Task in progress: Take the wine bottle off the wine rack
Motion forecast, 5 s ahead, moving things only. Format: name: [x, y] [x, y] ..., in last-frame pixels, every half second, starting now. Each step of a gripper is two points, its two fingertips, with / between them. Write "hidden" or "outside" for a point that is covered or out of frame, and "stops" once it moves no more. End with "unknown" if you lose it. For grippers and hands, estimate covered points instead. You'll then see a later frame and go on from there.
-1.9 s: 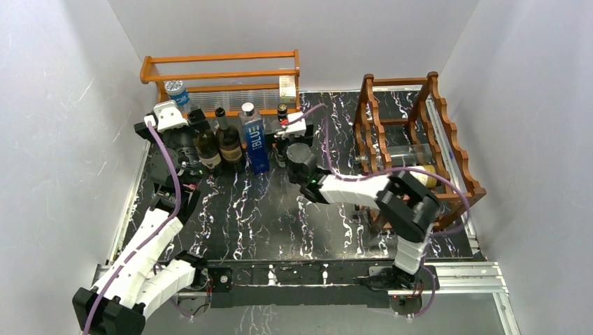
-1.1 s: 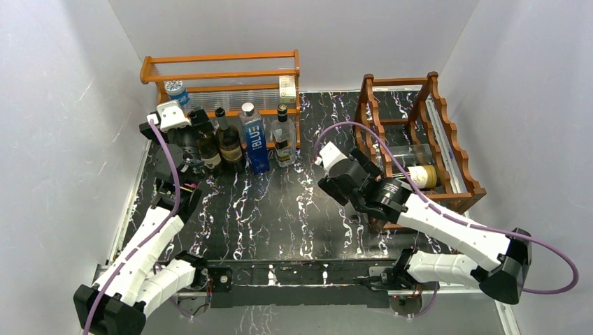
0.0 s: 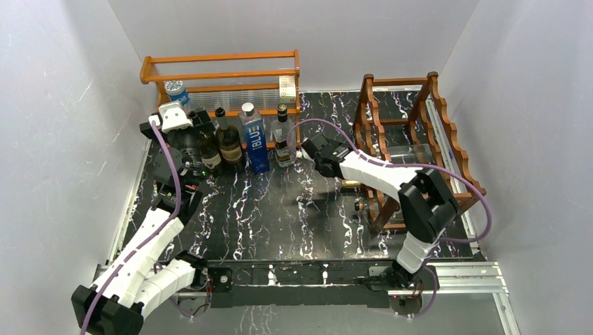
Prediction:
empty clear glass bottle: [397, 156] [397, 156] [397, 156] [396, 156] [394, 156] [374, 154] [346, 161] [323, 165] [306, 161] [308, 153] [306, 144]
robot's right gripper: [349, 166]/[354, 150] [356, 170]/[360, 155] [355, 166]/[358, 152] [358, 165]/[360, 154] [353, 165]/[354, 156] [338, 167]/[338, 157] [314, 176]/[314, 166] [293, 175]/[296, 164] [291, 147]/[299, 139] [300, 127]/[310, 121] [299, 117]/[308, 112]

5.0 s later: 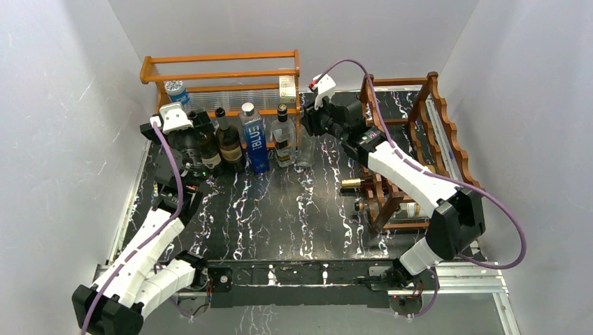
robot's right gripper: [301, 120]/[310, 114] [292, 118]/[300, 112] [290, 117]/[297, 112] [284, 123]/[303, 111] [299, 134]/[321, 117] [332, 184]/[349, 162] [334, 196]/[346, 172] [347, 192]/[355, 168] [353, 194]/[356, 175] [356, 190]/[358, 173] [357, 186]/[358, 173]

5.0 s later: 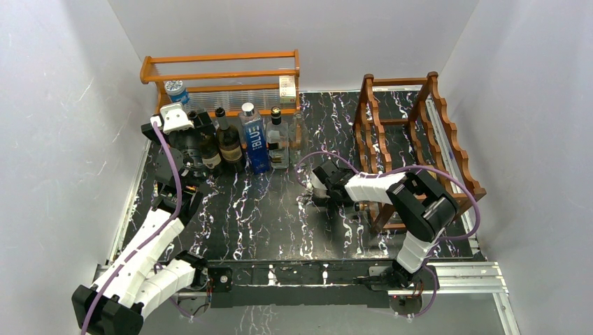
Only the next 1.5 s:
gold-foil wine bottle: [397, 179] [396, 179] [388, 180] [379, 180]
robot's right gripper: [357, 186]/[358, 173] [356, 187]/[356, 177] [351, 188]/[351, 179] [337, 192]/[336, 182]

